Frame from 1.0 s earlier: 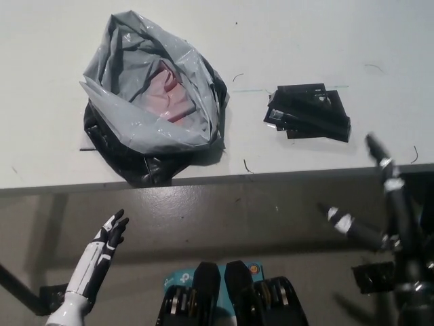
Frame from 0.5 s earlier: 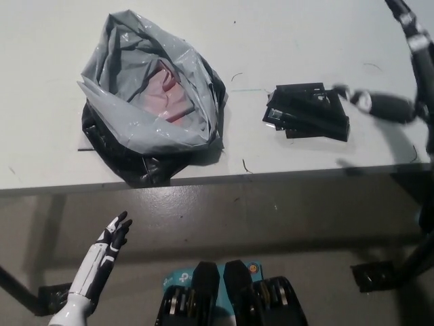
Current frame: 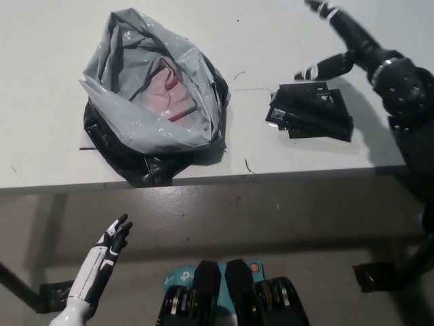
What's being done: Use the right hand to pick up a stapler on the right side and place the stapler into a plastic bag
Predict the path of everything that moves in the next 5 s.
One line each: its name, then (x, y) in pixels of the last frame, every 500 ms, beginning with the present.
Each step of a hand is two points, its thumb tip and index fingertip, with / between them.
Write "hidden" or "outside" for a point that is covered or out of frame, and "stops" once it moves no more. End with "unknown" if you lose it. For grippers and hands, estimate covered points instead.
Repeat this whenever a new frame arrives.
black stapler: (307, 116) (307, 116) (307, 116) (311, 115) (310, 101) (235, 28) (161, 33) (151, 80) (167, 116) stops
left hand: (128, 231)/(126, 215) (128, 230)/(128, 213) (128, 228)/(127, 212) (128, 225)/(127, 209) (126, 224)/(125, 209) (126, 224)/(125, 209) (126, 224)/(125, 208) (126, 222)/(126, 206) (127, 220)/(127, 204) stops
right hand: (296, 77)/(306, 1) (285, 140)/(283, 71) (290, 145)/(293, 94) (290, 120)/(316, 87) (292, 102)/(314, 73) (216, 26)/(237, 7) (136, 31)/(156, 12) (123, 84)/(138, 39) (126, 101)/(128, 47) (109, 24)/(132, 0) (183, 40)/(214, 17)

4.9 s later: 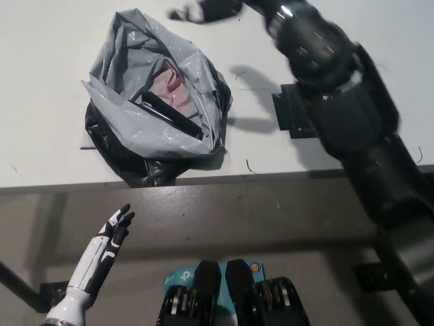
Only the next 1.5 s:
right hand: (169, 15)/(200, 0) (240, 138)/(271, 84) (281, 227)/(308, 149) (279, 251)/(299, 171)

